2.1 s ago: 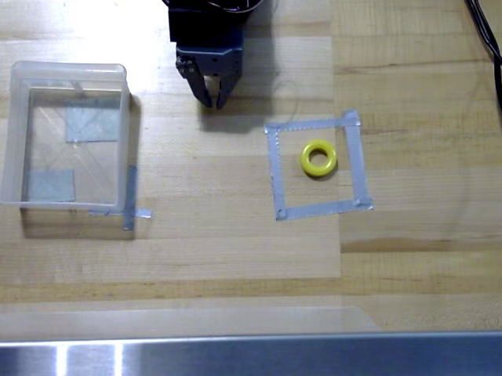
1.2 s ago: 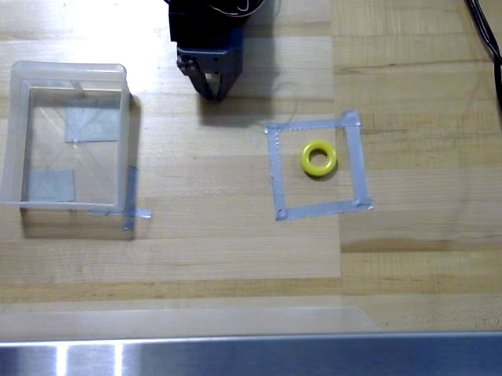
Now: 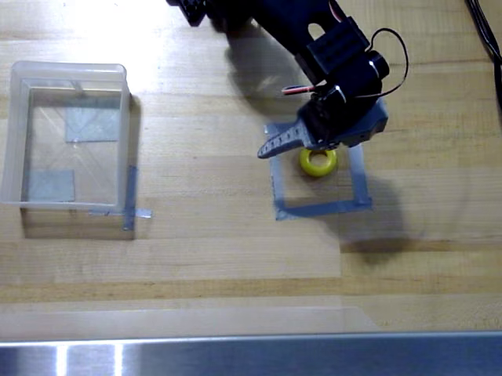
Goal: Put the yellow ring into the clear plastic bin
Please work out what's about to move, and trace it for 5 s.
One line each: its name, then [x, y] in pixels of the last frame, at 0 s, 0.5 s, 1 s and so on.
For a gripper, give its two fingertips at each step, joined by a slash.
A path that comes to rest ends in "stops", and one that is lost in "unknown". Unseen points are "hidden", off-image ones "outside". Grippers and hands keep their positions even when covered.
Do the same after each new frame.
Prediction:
yellow ring: [318, 158] [318, 158] [318, 158] [318, 158] [317, 156] [317, 155] [315, 155] [305, 152] [314, 146] stops
gripper: [344, 144]/[275, 157] [318, 153]/[248, 158] [303, 144]/[234, 145] [319, 153]/[250, 158] [313, 152]/[245, 156] [313, 156]/[245, 157] [308, 151]/[276, 150] [308, 150]/[299, 149] [305, 147]/[297, 147] [270, 146]/[261, 145] [286, 136]/[276, 136]

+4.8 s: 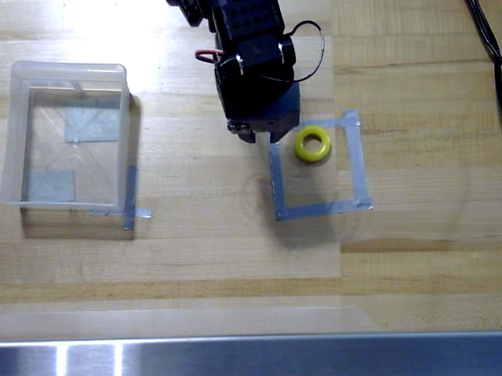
yellow ring: [312, 144] [312, 144] [312, 144] [313, 143] [303, 138] [242, 126] [116, 107] [69, 113] [73, 134] [78, 156] [78, 156]
gripper: [270, 143]/[260, 142] [302, 144]/[292, 144] [304, 148]/[294, 148] [303, 145]/[295, 146] [301, 144]/[297, 144] [219, 152]/[214, 151] [50, 99]/[47, 97] [57, 123]/[53, 121] [70, 152]/[67, 150] [70, 158]/[55, 148] [74, 156]/[52, 145]

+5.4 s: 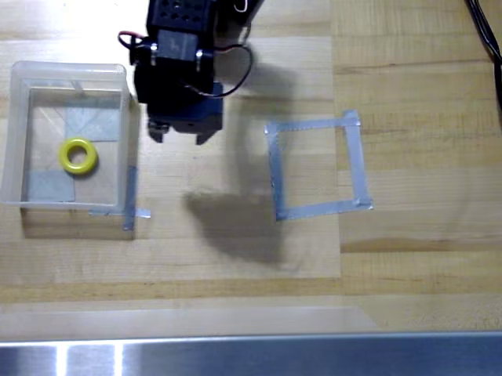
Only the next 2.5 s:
gripper: [191, 146]/[166, 144] [224, 127]/[201, 124] [204, 122]/[203, 122] [205, 118]/[205, 118] [210, 118]/[210, 118] [211, 117]/[211, 117]

